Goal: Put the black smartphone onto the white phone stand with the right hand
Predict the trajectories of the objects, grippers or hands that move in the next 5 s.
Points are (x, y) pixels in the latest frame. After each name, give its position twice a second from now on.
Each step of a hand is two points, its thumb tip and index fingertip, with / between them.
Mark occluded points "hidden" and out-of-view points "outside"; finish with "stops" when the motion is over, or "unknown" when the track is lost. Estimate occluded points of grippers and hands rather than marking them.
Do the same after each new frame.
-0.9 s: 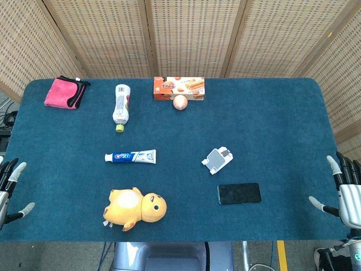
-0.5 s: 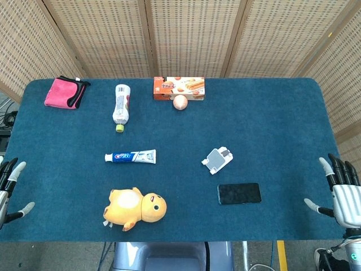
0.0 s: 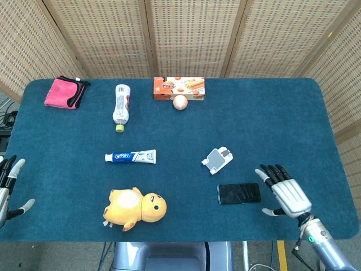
black smartphone: (239, 194) (239, 194) (239, 194) (239, 194) (239, 193) (239, 192) (240, 181) (237, 158) (231, 150) (228, 151) (228, 151)
left hand: (34, 200)/(24, 160) (32, 195)/(19, 155) (30, 191)/(18, 151) (32, 192)/(19, 151) stops
right hand: (263, 210)/(256, 170) (247, 209)/(237, 177) (242, 206)/(232, 178) (243, 206)/(233, 180) (241, 205)/(233, 181) (241, 204)/(233, 180) (244, 193)/(234, 169) (241, 169)/(226, 150) (235, 160)/(214, 145) (234, 162)/(208, 148) (234, 163)/(209, 148)

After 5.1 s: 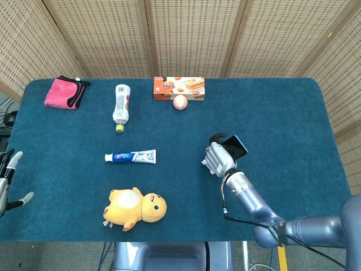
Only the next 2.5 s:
black smartphone: (228, 151) (225, 155) (222, 156) (220, 156) stops
robot's right hand: (223, 147) (221, 149) (217, 151) (212, 150) (211, 151) (221, 151)

